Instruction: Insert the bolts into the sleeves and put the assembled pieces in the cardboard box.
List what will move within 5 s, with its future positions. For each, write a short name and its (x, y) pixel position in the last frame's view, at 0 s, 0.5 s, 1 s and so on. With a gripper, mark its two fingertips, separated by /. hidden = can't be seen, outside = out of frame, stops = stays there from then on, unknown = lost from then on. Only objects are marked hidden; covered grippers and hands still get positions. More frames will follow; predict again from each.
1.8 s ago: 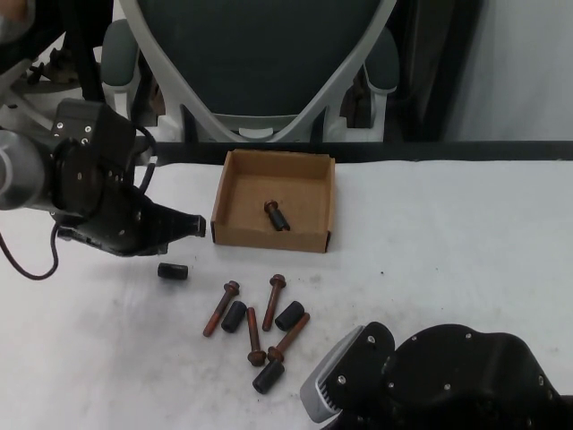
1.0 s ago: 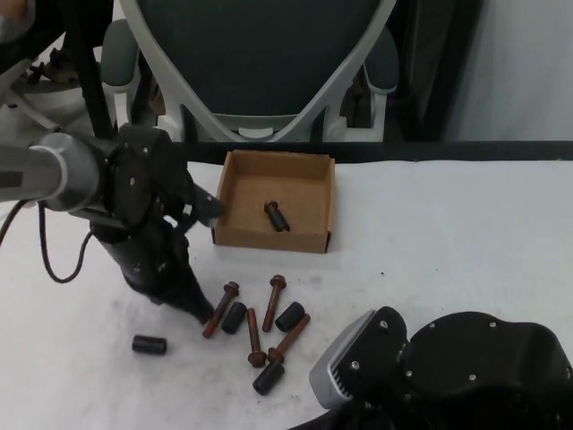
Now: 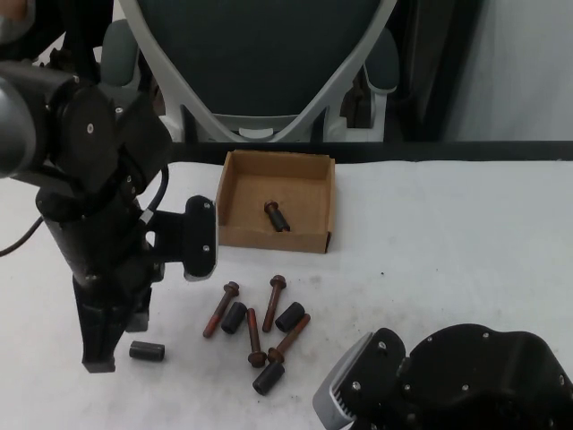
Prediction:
black sleeve: (147, 351) (147, 351) (147, 351) (147, 351) (145, 352) (152, 361) (193, 389) (224, 352) (219, 332) (200, 326) (200, 323)
robot's left gripper: (139, 322)/(139, 324) (159, 284)/(149, 328) (146, 306)/(132, 349) (154, 324)/(141, 364) (155, 339)/(145, 371) (150, 357)/(148, 374) (191, 391)/(194, 410) (227, 335)/(239, 356) (220, 337)/(235, 359) (201, 315)/(219, 338) (187, 304)/(206, 325)
robot's right gripper: outside outside outside outside outside outside outside (328, 364)/(328, 363) (340, 362)/(357, 338) (342, 356)/(350, 314) (294, 293)/(311, 267)

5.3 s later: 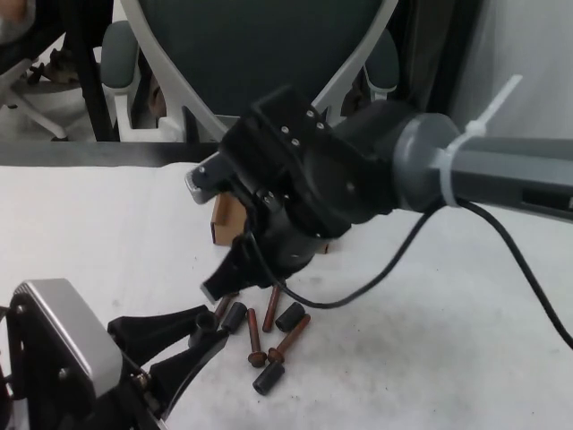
black sleeve: (203, 328) (203, 330) (203, 330) (203, 331) (204, 332) (207, 335) (220, 351) (233, 358) (246, 359) (259, 360) (272, 360)
rusty bolt: (273, 303) (273, 303) (270, 301) (266, 300) (270, 299) (284, 292) (294, 265) (300, 261) (302, 274) (304, 286) (301, 297)
black sleeve: (289, 316) (289, 316) (293, 319) (297, 322) (299, 324) (299, 324) (300, 324) (300, 324) (300, 324) (300, 324) hidden
robot's left gripper: (199, 320)/(216, 341) (200, 319)/(217, 341) (200, 320)/(217, 342) (200, 320)/(217, 342) (200, 321)/(217, 342) (203, 323)/(219, 346) (222, 339)/(234, 367) (222, 341)/(235, 368) (226, 336)/(240, 363) (239, 350)/(252, 376) (277, 342)/(289, 367)
robot's right gripper: (252, 270)/(272, 253) (259, 276)/(293, 270) (261, 301)/(294, 298) (254, 293)/(278, 293) (261, 288)/(271, 288) (276, 285)/(284, 282) (275, 230)/(285, 227) (297, 242)/(307, 239) (286, 258)/(297, 252) (307, 268)/(317, 261) (287, 288)/(297, 278)

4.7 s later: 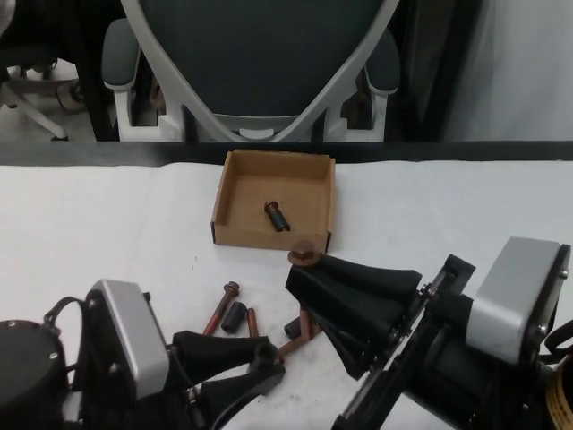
black sleeve: (264, 360) (277, 361) (290, 361) (292, 351) (289, 331) (268, 300) (243, 263) (255, 225) (265, 183) (278, 155) (256, 155)
rusty bolt: (305, 291) (298, 301) (291, 311) (289, 309) (288, 309) (268, 301) (241, 273) (252, 235) (262, 191) (275, 163) (253, 163)
robot's left gripper: (256, 357)/(268, 381) (286, 353)/(296, 379) (293, 350)/(302, 378) (297, 349)/(306, 376) (292, 319)/(303, 342) (288, 315)/(299, 335) (228, 248)/(241, 260) (255, 223)/(270, 230) (256, 180)/(273, 183) (280, 148)/(296, 151) (252, 161)/(267, 163)
robot's right gripper: (299, 274)/(309, 266) (284, 291)/(294, 281) (283, 293)/(292, 283) (281, 297)/(290, 287) (278, 300)/(287, 290) (278, 308)/(287, 299) (284, 358)/(314, 323) (327, 403)/(328, 402) outside (401, 370)/(401, 369) (384, 364)/(384, 364)

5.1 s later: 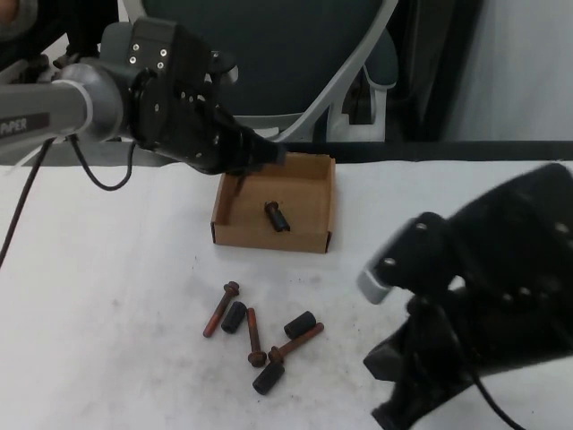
black sleeve: (250, 156) (255, 159) (250, 171) (245, 184) (252, 195) (257, 202) (258, 202) (258, 202) (258, 202) (258, 202) hidden
rusty bolt: (247, 164) (253, 166) (248, 178) (243, 191) (248, 201) (253, 207) (254, 207) (254, 207) (254, 207) (254, 207) hidden
rusty bolt: (296, 343) (296, 343) (296, 343) (296, 343) (296, 343) (296, 343) (298, 344) (300, 347) (301, 348) (304, 350) (306, 352)
robot's left gripper: (249, 161)/(263, 163) (258, 164)/(272, 166) (255, 195)/(269, 197) (248, 188)/(261, 191) (241, 184)/(270, 189) (255, 186)/(278, 187) (256, 167)/(280, 168) (251, 169)/(275, 172) (259, 166)/(281, 169) (255, 185)/(273, 189) (243, 224)/(256, 233)
robot's right gripper: (375, 366)/(375, 365) (334, 349)/(334, 349) (339, 327)/(339, 327) (330, 330)/(330, 330) (325, 337)/(323, 309) (309, 316)/(308, 289) (308, 324)/(306, 297) (305, 332)/(303, 306) (299, 338)/(296, 311) (290, 340)/(290, 321) (308, 338)/(309, 319)

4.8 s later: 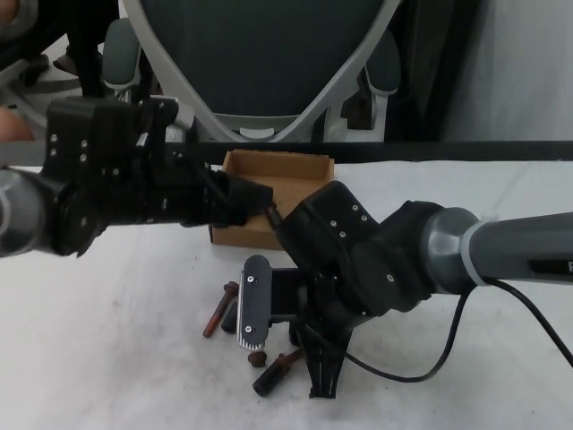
black sleeve: (304, 332) (312, 314) (324, 352) hidden hidden hidden hidden hidden hidden hidden hidden
robot's left gripper: (251, 193)/(269, 200) (239, 264)/(250, 274) (222, 282)/(236, 286) (198, 256)/(215, 260) (204, 299)/(221, 303) (214, 286)/(230, 291) (213, 281)/(230, 286) (212, 284)/(229, 289) (213, 296)/(229, 300) (225, 301)/(237, 303) (232, 301)/(240, 304)
robot's right gripper: (303, 338)/(303, 319) (311, 321)/(313, 301) (321, 363)/(325, 341) (273, 413)/(279, 387) outside outside outside outside outside outside outside

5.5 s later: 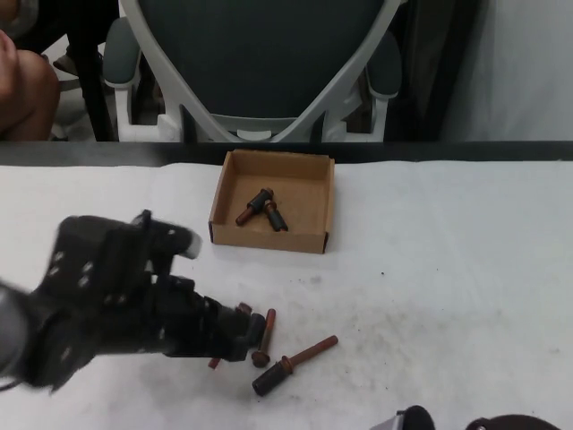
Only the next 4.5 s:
rusty bolt: (229, 336) (223, 334) (250, 357) (265, 375) (270, 381) (268, 373) (268, 370) (274, 380) (280, 390) (283, 398)
robot's left gripper: (236, 321)/(243, 325) (227, 312)/(233, 317) (262, 341)/(266, 352) (241, 328)/(246, 341) (272, 358)/(278, 374) (271, 353)/(277, 370) (270, 351)/(276, 368) (271, 353)/(277, 370) (283, 368)/(289, 387) (284, 371)/(290, 391)
robot's right gripper: outside outside outside outside/(284, 421) outside/(276, 402) (258, 428)/(273, 398) outside/(290, 408) outside/(286, 415) outside/(286, 412) outside/(289, 402)

